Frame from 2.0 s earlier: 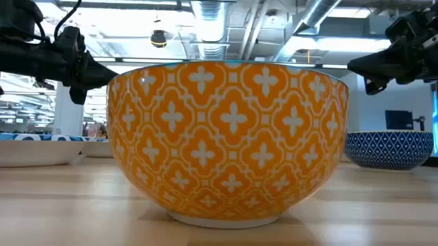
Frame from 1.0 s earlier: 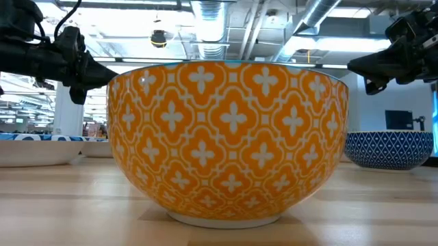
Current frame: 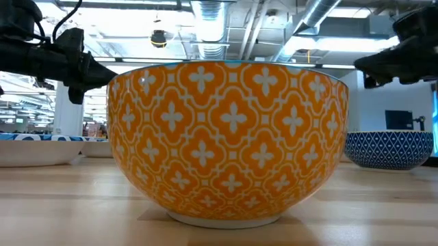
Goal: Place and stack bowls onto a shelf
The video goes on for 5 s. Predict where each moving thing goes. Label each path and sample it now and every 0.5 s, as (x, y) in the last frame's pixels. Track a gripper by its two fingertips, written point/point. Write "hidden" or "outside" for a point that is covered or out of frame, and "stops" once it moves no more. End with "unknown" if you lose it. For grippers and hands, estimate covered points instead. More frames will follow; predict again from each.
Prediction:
blue patterned bowl: (389, 150) (389, 150) (389, 150) (389, 150) (389, 150) (389, 150) (390, 150) (382, 126) (317, 40) (268, 31) hidden
robot's left gripper: (122, 80)/(122, 80) (121, 80)/(121, 80) (129, 42)/(129, 42) (156, 28)/(158, 18) (172, 30)/(175, 19) (179, 52)/(184, 42) (179, 53)/(183, 42) (179, 52)/(184, 41) (180, 51)/(184, 39) (178, 44)/(182, 30) (175, 47)/(179, 34)
robot's right gripper: (357, 67)/(353, 69) (353, 70)/(350, 70) (341, 42)/(340, 46) (328, 28)/(328, 32) (337, 67)/(340, 70) (382, 129)/(395, 132) (391, 155)/(402, 159) (387, 140)/(389, 141) (312, 58)/(313, 60) (266, 51)/(267, 52) (272, 80)/(273, 80)

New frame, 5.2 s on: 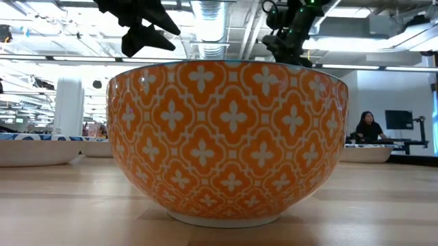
red patterned bowl: hidden hidden hidden hidden hidden hidden hidden hidden (244, 67) (245, 53) (250, 36)
robot's left gripper: (175, 47)/(179, 34) (175, 48)/(180, 35) (175, 48)/(180, 35) (175, 48)/(180, 35) (176, 49)/(181, 35) (187, 93)/(195, 83) (201, 144)/(212, 138) (203, 159)/(207, 158) (222, 118)/(222, 118) (246, 32)/(246, 32) (237, 40)/(237, 40)
robot's right gripper: (276, 82)/(277, 83) (278, 93)/(279, 94) (276, 95)/(281, 97) (270, 87)/(276, 91) (264, 55)/(272, 61) (292, 12)/(300, 19) (312, 3)/(319, 9) (314, 4)/(321, 10) outside/(329, 5) outside outside

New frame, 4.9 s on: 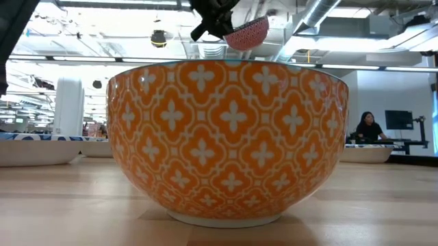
red patterned bowl: (247, 35) (259, 41) (264, 58) (264, 68) (262, 55) (259, 68) stops
robot's left gripper: (237, 41)/(237, 41) (249, 50)/(249, 50) (250, 65)/(250, 65) (252, 76)/(253, 75) (251, 61)/(251, 61) (246, 68)/(249, 67) (246, 67)/(250, 65) (243, 45)/(247, 42) (238, 23)/(242, 20) (251, 2)/outside outside
robot's right gripper: outside outside outside outside outside outside outside (328, 21)/(336, 25) (306, 42)/(312, 48) (304, 47)/(310, 55) (299, 38)/(304, 47)

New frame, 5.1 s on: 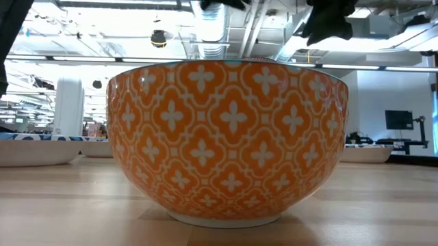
black-and-white patterned bowl: hidden hidden hidden hidden hidden hidden hidden hidden (411, 74) (353, 59) (258, 33)
robot's left gripper: (249, 8)/(254, 3) outside (204, 0)/outside outside (174, 21)/(171, 6) (177, 28)/(172, 8) (181, 34)/(178, 15) (185, 39)/(183, 22) (187, 36)/(186, 19) (192, 32)/(192, 14) (190, 39)/(190, 22)
robot's right gripper: (302, 38)/(306, 46) (323, 48)/(327, 55) (331, 58)/(337, 68) (333, 62)/(342, 75) outside outside outside outside outside (325, 58)/(325, 59) (263, 44)/(264, 45)

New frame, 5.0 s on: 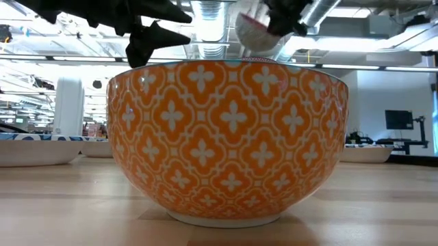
black-and-white patterned bowl: (258, 33) (259, 61) (258, 61) (258, 60) (259, 59) (258, 58) (257, 58) stops
robot's left gripper: (190, 39)/(190, 22) (186, 44)/(187, 26) (186, 45)/(187, 27) (186, 45)/(187, 27) (184, 44)/(187, 27) (185, 46)/(187, 28) (185, 46)/(188, 29) (202, 34)/(208, 21) (206, 26)/(212, 17) (207, 32)/(214, 23) (205, 48)/(212, 41)
robot's right gripper: (263, 44)/(264, 45) (267, 69)/(269, 70) (258, 54)/(266, 58) (252, 68)/(258, 72) (263, 51)/(269, 55) (272, 64)/(279, 68) (267, 58)/(274, 62) (272, 52)/(278, 56) (265, 63)/(271, 68) (261, 49)/(267, 53) (245, 25)/(250, 32)

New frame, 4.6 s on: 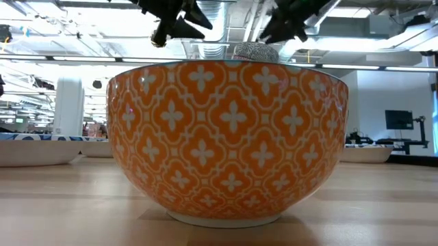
robot's left gripper: (206, 35)/(213, 27) (205, 48)/(212, 41) (208, 44)/(214, 36) (208, 40)/(215, 31) (208, 43)/(216, 36) (227, 40)/(234, 33) (231, 62)/(239, 57) (227, 70)/(235, 65) (237, 49)/(245, 42) (229, 45)/(237, 40) (226, 49)/(234, 45)
robot's right gripper: (258, 38)/(264, 44) (239, 28)/(244, 34) (230, 55)/(235, 60) (241, 61)/(245, 64) (254, 29)/(258, 34) (274, 47)/(280, 51) (277, 50)/(283, 55) (276, 50)/(282, 55) (275, 49)/(280, 54) (270, 48)/(275, 55) (265, 57)/(271, 62)

